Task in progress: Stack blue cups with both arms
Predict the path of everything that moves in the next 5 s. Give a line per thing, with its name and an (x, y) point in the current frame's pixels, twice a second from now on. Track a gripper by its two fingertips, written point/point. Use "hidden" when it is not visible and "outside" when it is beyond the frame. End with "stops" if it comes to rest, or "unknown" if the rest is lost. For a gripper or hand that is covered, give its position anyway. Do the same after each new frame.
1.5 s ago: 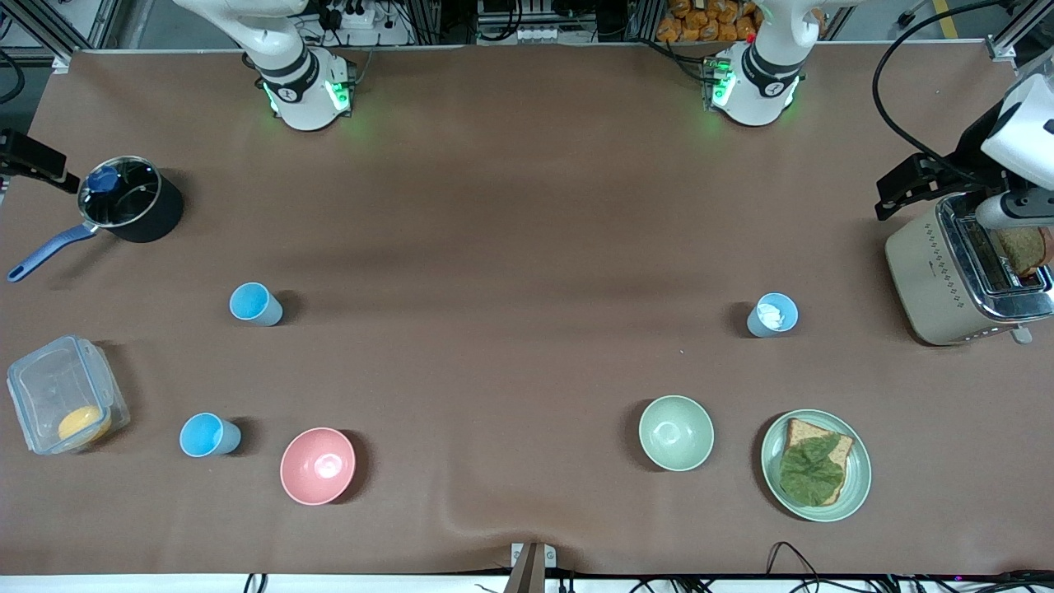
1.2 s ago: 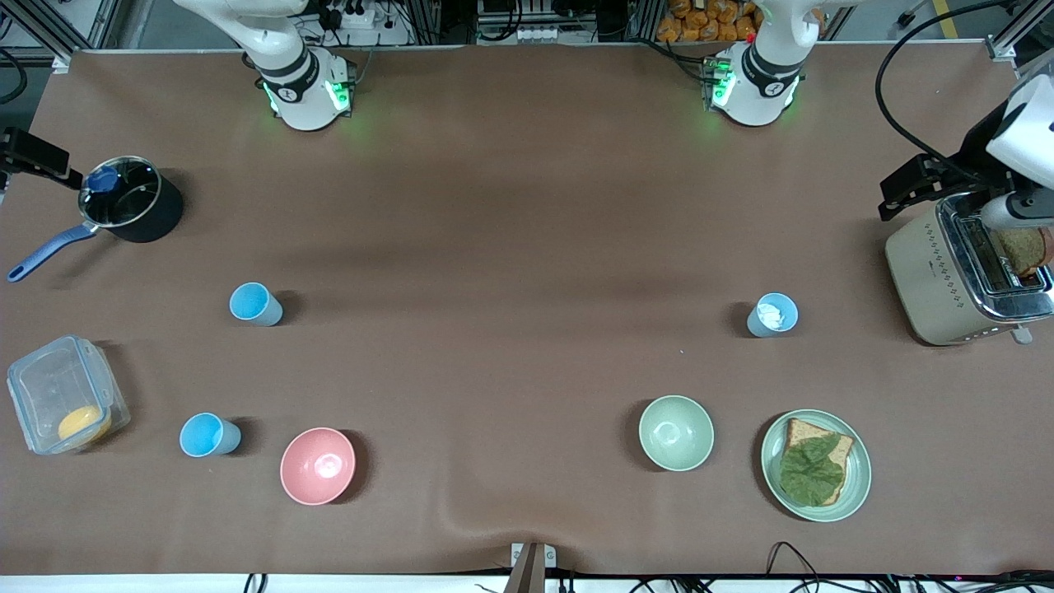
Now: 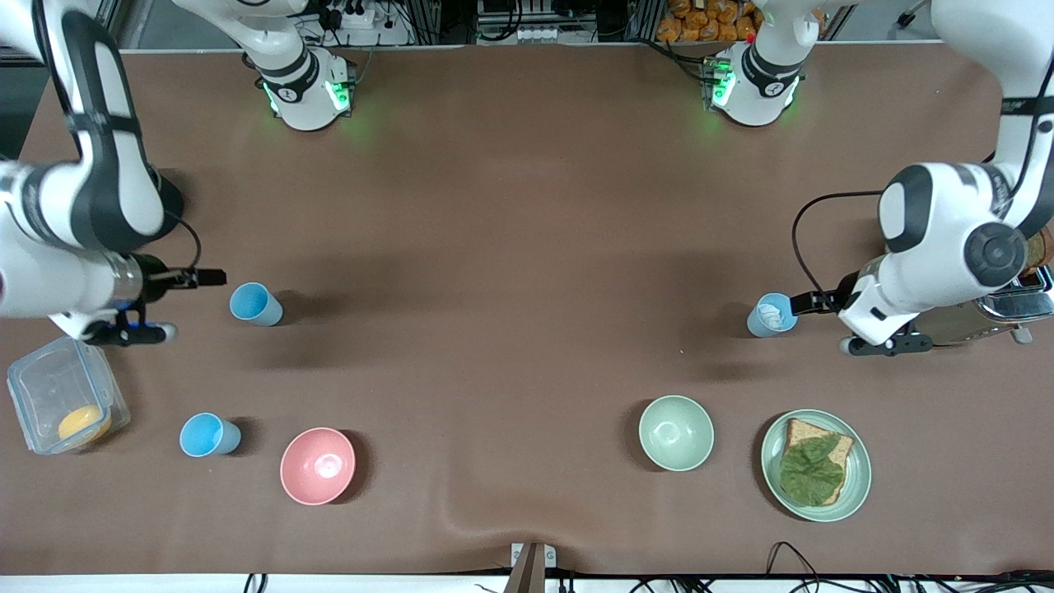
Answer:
blue cup: (255, 303) (255, 303) (255, 303) (253, 301) (237, 290) (183, 244) (197, 243) (220, 237) (248, 229) (318, 221) (413, 228)
blue cup with white contents: (772, 315) (772, 315) (772, 315) (769, 315) (758, 318) (628, 280) (533, 265) (515, 264) (499, 264) stops
robot's left gripper: (794, 311)/(841, 309) (778, 318)/(822, 315) (774, 318)/(815, 315) (780, 319)/(798, 317) (776, 319)/(777, 318) (645, 275)/(646, 275) (544, 256)/(545, 256) (509, 251)/(510, 251) (494, 266)/(519, 257) (569, 297)/(613, 271) (699, 309)/(751, 287)
robot's right gripper: (175, 281)/(223, 279) (194, 302)/(235, 301) (219, 300)/(255, 299) (242, 298)/(247, 298) (220, 291)/(222, 291) (163, 245)/(165, 245) (180, 246)/(182, 246) (202, 239)/(203, 238) (228, 233)/(230, 233) (300, 218)/(302, 218) (404, 221)/(406, 221)

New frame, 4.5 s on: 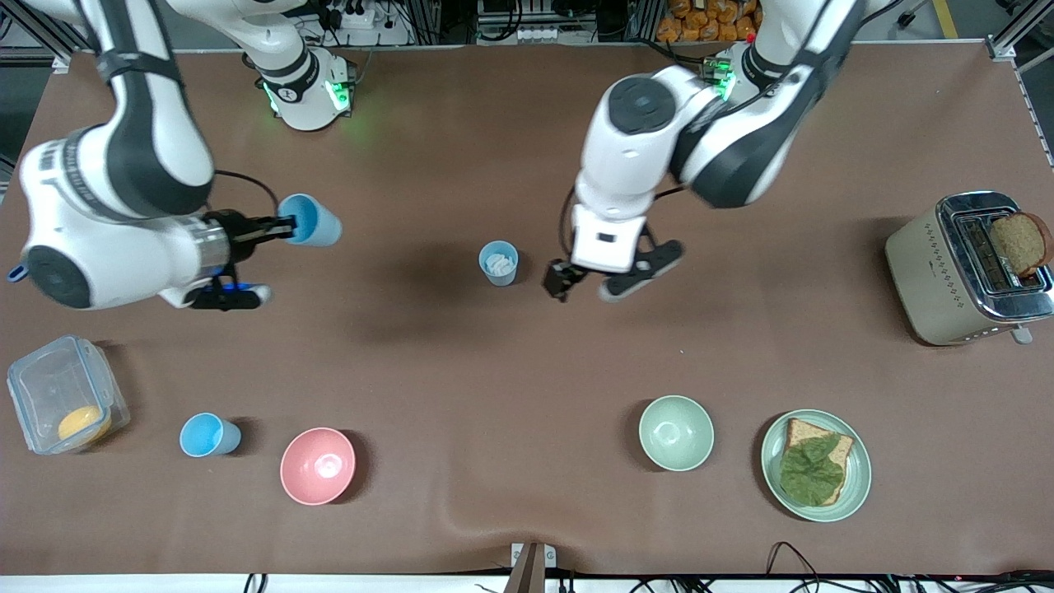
blue cup: (310, 221) (407, 226) (471, 247) (496, 252) stops
robot's left gripper: (561, 296)/(605, 270) (689, 309)/(740, 286) (793, 271)/(854, 259) (866, 238)/(933, 231) (890, 231)/(958, 222) (886, 229)/(953, 220) (877, 226)/(945, 218) (878, 219)/(946, 211) (885, 217)/(954, 209) stops
robot's right gripper: (293, 220)/(295, 220) (396, 220)/(398, 220) (457, 239)/(459, 240) (480, 242)/(481, 243) (484, 241)/(485, 242) (476, 237)/(491, 245) (387, 226)/(432, 243) (262, 233)/(312, 239) (168, 243)/(225, 247) (80, 212)/(148, 213) (73, 212)/(142, 214)

